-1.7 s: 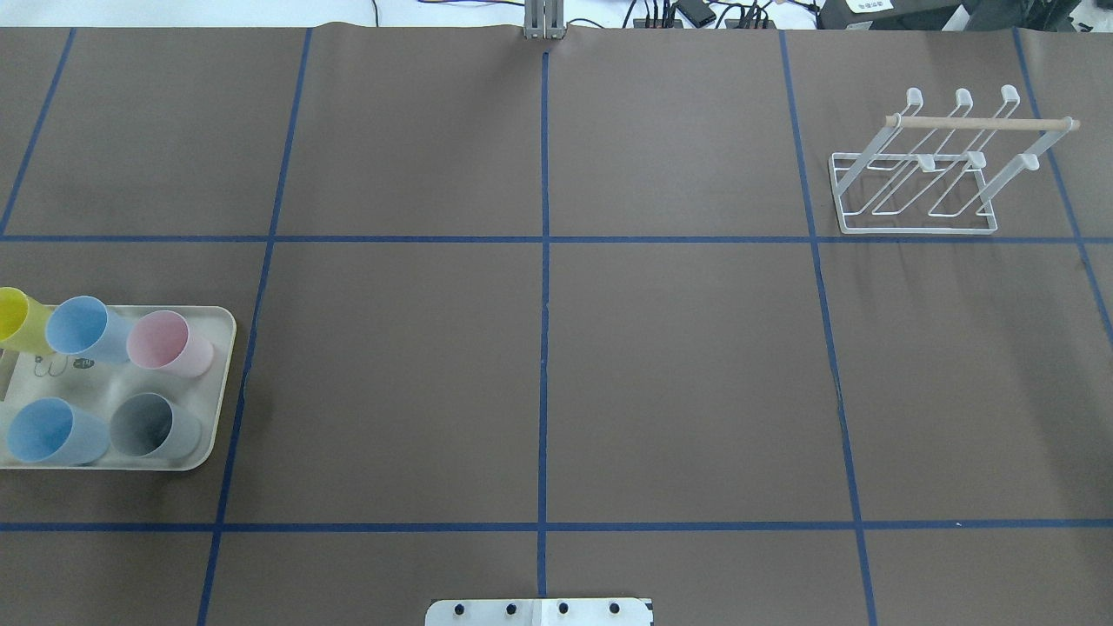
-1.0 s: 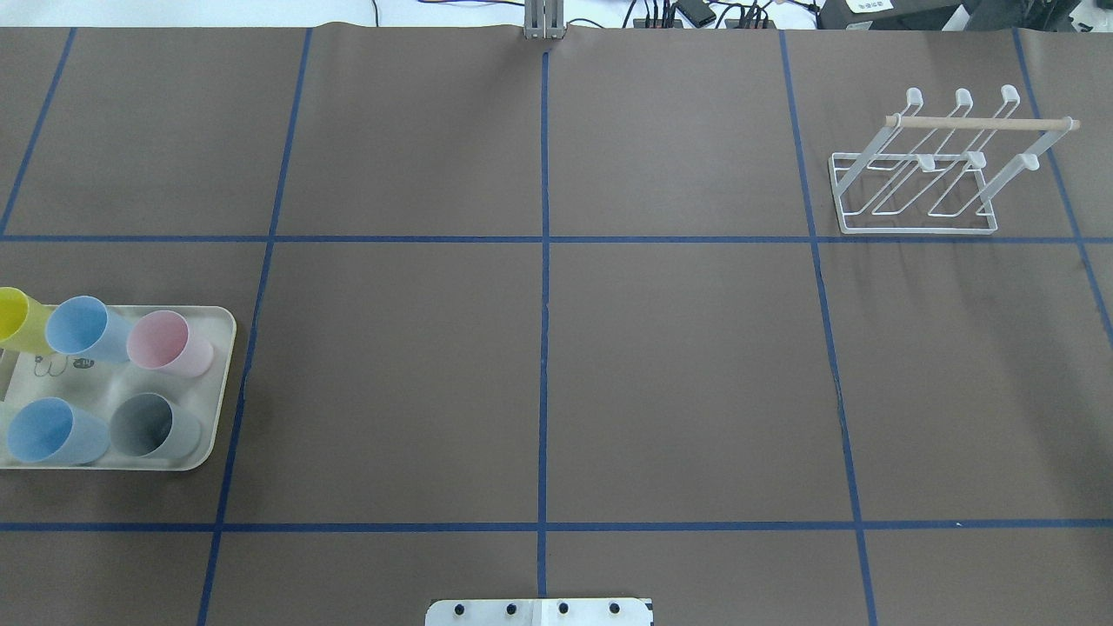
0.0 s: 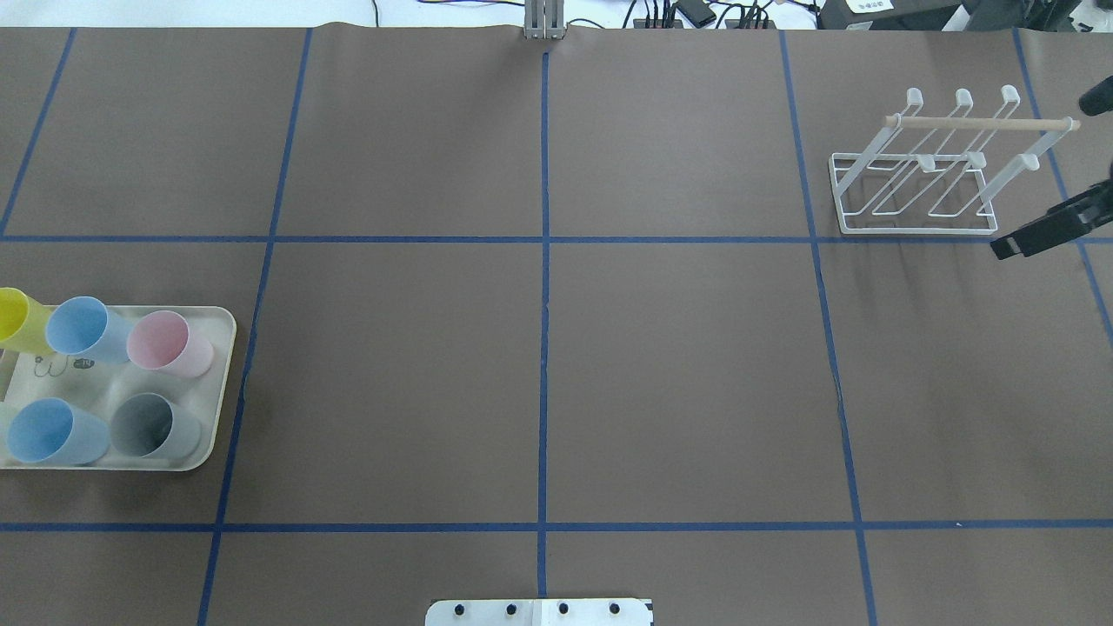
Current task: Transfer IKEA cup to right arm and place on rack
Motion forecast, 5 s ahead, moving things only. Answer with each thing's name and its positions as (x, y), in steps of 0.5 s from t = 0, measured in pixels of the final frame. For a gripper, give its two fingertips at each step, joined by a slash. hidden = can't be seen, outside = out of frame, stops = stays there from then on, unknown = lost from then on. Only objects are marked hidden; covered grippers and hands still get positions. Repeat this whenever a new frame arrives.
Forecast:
yellow cup: (24, 323) (24, 323) (24, 323) (24, 323) (24, 323) (24, 323) (24, 323) (23, 322) (23, 320) (17, 273) (11, 224)
robot's right gripper: (1002, 249)/(1055, 219) (854, 259)/(900, 225) (746, 278)/(796, 244) (723, 291)/(773, 256) (722, 293)/(772, 257) (722, 294)/(772, 258) (722, 294)/(772, 259) (722, 294)/(772, 259) (701, 300)/(750, 263) (638, 295)/(682, 250) (581, 306)/(613, 254)

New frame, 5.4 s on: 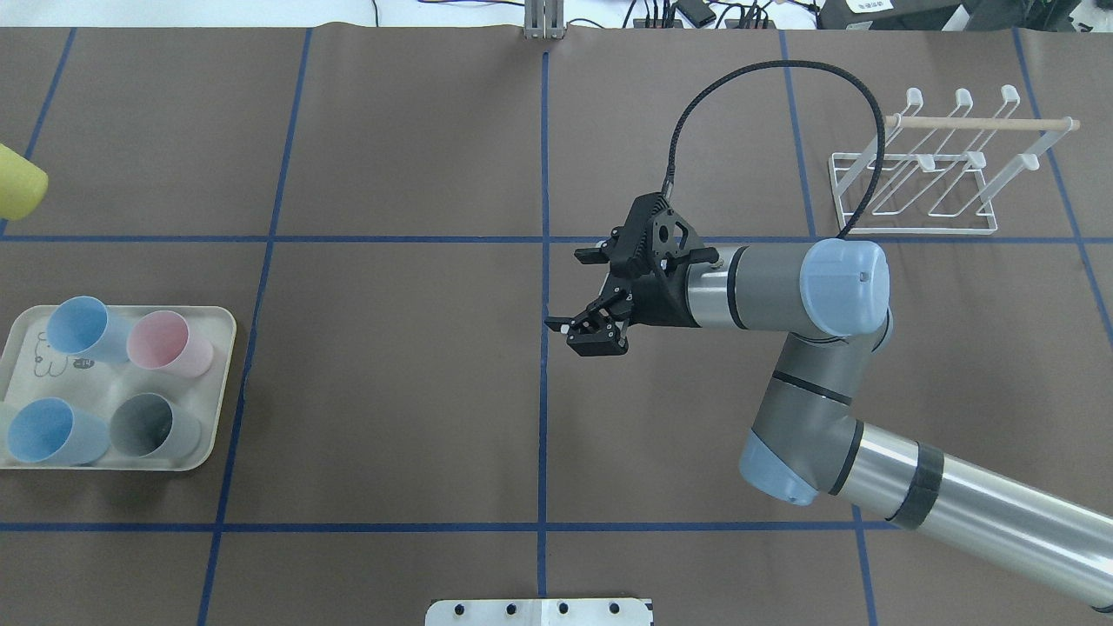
yellow cup: (5, 181) (132, 179) (258, 177) (323, 207) (388, 238) (447, 268) (461, 298) (467, 301) (473, 303) (478, 302) (482, 295)
robot's left gripper: outside (50, 173)/(51, 172) (210, 181)/(211, 180) (307, 218)/(308, 217) (384, 253)/(385, 253) (407, 277)/(408, 276) (420, 299)/(421, 298) (431, 304)/(432, 303) stops
robot's right gripper: (551, 321)/(578, 261) (513, 335)/(538, 270) (504, 337)/(530, 270) (502, 338)/(528, 270) (489, 346)/(517, 277) (479, 351)/(511, 282) (477, 352)/(509, 283) (475, 355)/(507, 285) (473, 351)/(502, 288) (472, 345)/(495, 294) (470, 343)/(494, 292)

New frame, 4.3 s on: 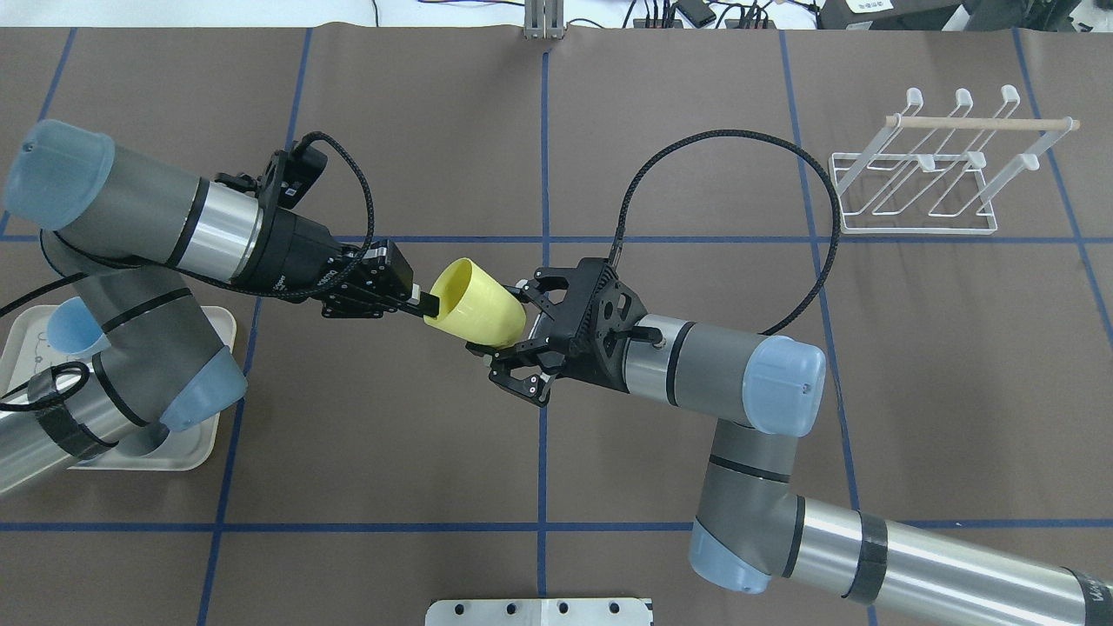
yellow cup: (476, 304) (481, 298) (485, 291) (496, 278) (555, 219) (681, 127) (817, 44) hidden hidden (990, 8) (976, 35)
robot's left gripper: (434, 309)/(435, 308) (435, 309)/(436, 309) (415, 310)/(443, 292) (372, 281)/(417, 249) (310, 223)/(362, 204) (157, 156)/(213, 158) (82, 147)/(137, 158) stops
robot's right gripper: (472, 346)/(496, 293) (471, 343)/(495, 293) (473, 343)/(496, 293) (489, 317)/(513, 269) (546, 258)/(570, 210) (688, 164)/(697, 106) (881, 42)/outside outside outside (1028, 11)/outside (1012, 37)/(973, 8)

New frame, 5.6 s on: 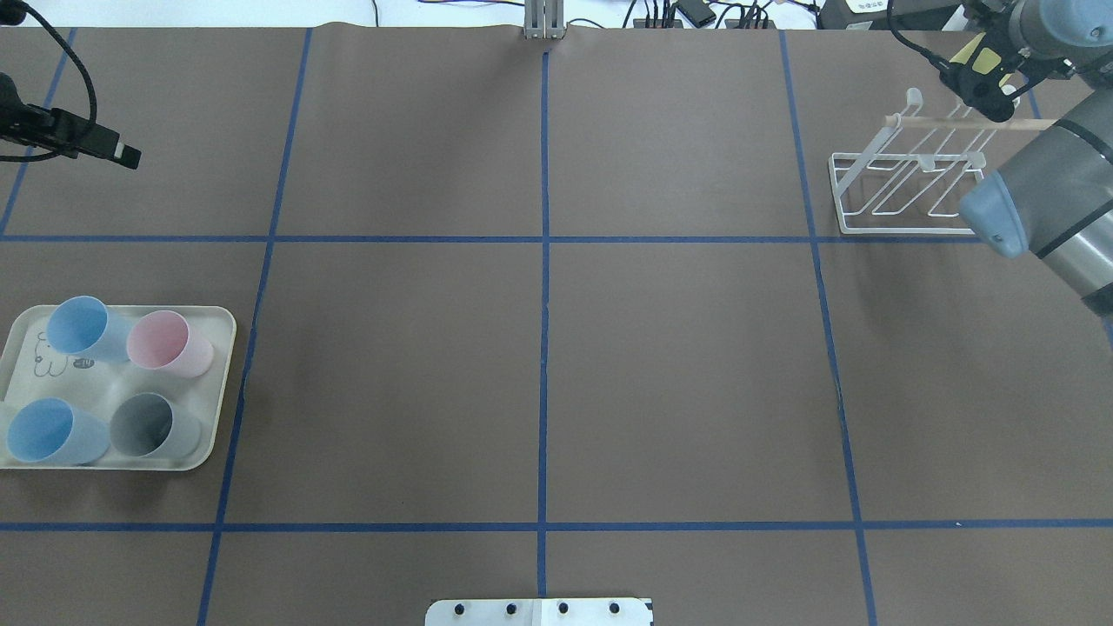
yellow cup: (976, 64) (964, 85) (955, 99) (948, 108) stops
robot's left gripper: (79, 150)/(134, 160) (79, 150)/(135, 161) (79, 151)/(135, 161) (79, 151)/(135, 162) (77, 151)/(132, 162) (28, 149)/(84, 166) outside/(3, 186) outside/(10, 231) (13, 291)/(74, 301) (28, 316)/(79, 325) (53, 323)/(59, 324)
robot's right gripper: (1020, 61)/(981, 32) (1009, 77)/(970, 49) (1000, 88)/(960, 61) (998, 95)/(951, 64) (993, 92)/(942, 57) (949, 91)/(911, 36) (862, 130)/(862, 57) (749, 204)/(778, 140) (706, 244)/(740, 184) (702, 248)/(736, 189) (701, 251)/(735, 192)

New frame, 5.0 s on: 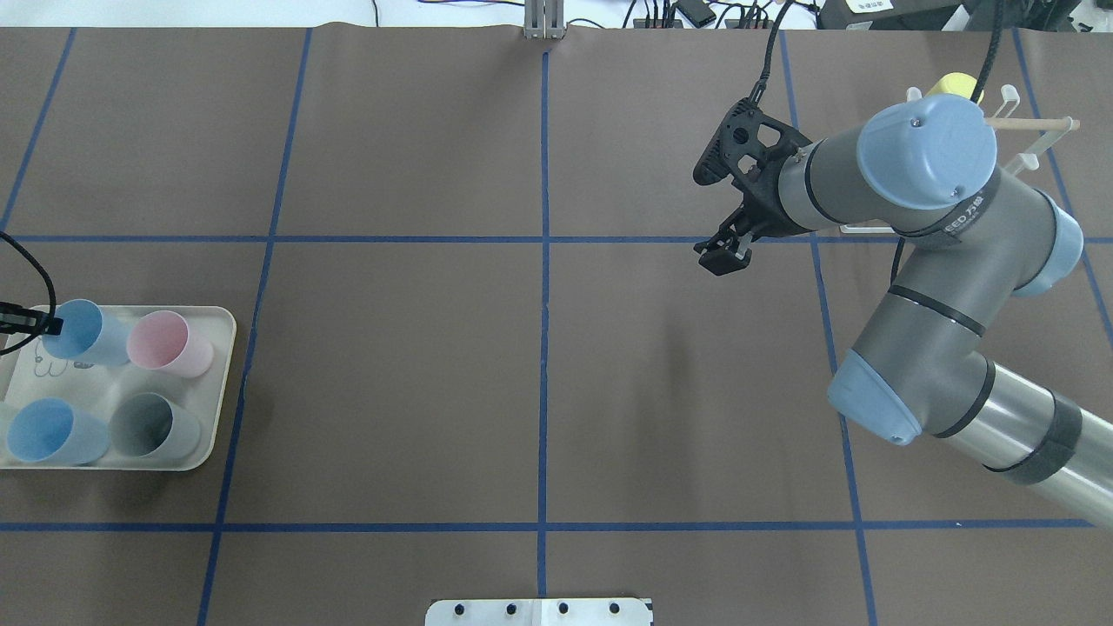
light blue cup: (85, 332) (79, 319) (51, 299) (75, 243) (186, 207) (358, 193) (457, 212) (512, 238) (530, 273) (528, 280) (527, 285)
robot's left gripper: (53, 323)/(59, 324) (49, 312)/(50, 313) outside (36, 215)/(37, 215) (152, 183)/(153, 183) (320, 204)/(321, 203) (418, 227)/(418, 226) (473, 253)/(473, 252) (492, 289)/(493, 288) stops
robot's right gripper: (701, 251)/(735, 192) (694, 259)/(726, 199) (654, 274)/(683, 215) (617, 286)/(644, 229) (590, 295)/(620, 238) (573, 311)/(602, 251) (558, 329)/(585, 266) (539, 337)/(565, 273) (530, 335)/(557, 270) stops

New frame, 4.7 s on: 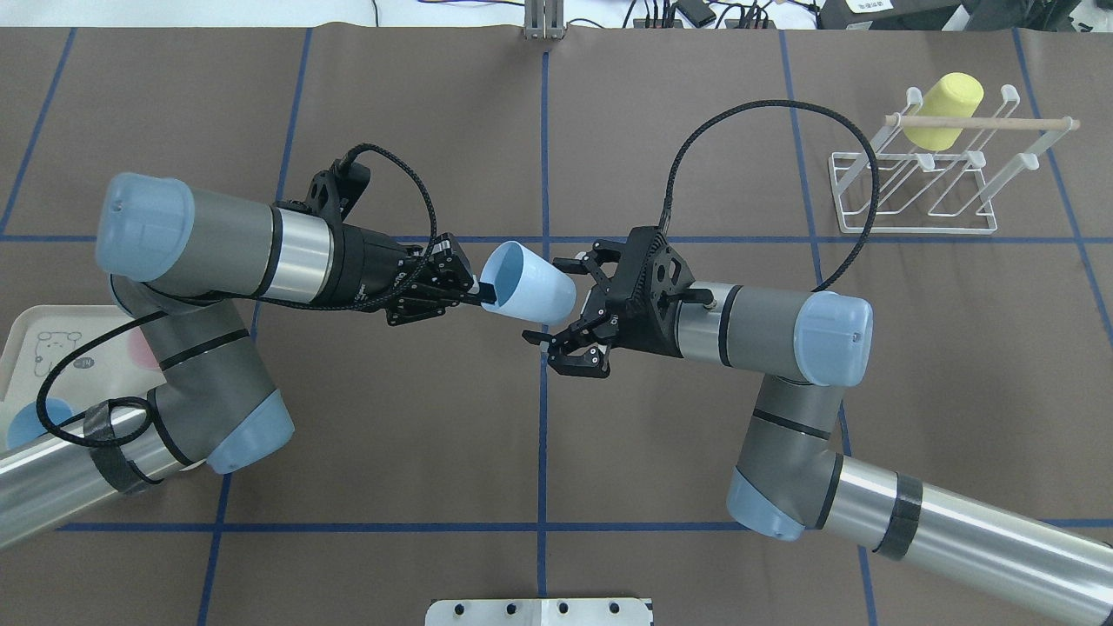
light blue cup: (527, 283) (527, 286) (527, 289) (527, 290) (552, 268) (604, 224) (669, 179) (785, 94) (879, 29) (897, 24) (910, 26)
robot's left gripper: (489, 295)/(490, 294) (489, 296)/(490, 295) (489, 297)/(490, 296) (473, 299)/(496, 278) (399, 267)/(444, 228) (297, 240)/(356, 226) (128, 215)/(191, 225) (69, 201)/(133, 217) (70, 206)/(133, 221) stops
robot's right gripper: (527, 334)/(555, 268) (525, 333)/(549, 275) (524, 331)/(543, 284) (524, 331)/(543, 284) (542, 310)/(562, 265) (603, 264)/(620, 219) (685, 205)/(690, 154) (821, 108)/(807, 53) (924, 24)/outside outside (966, 4)/outside

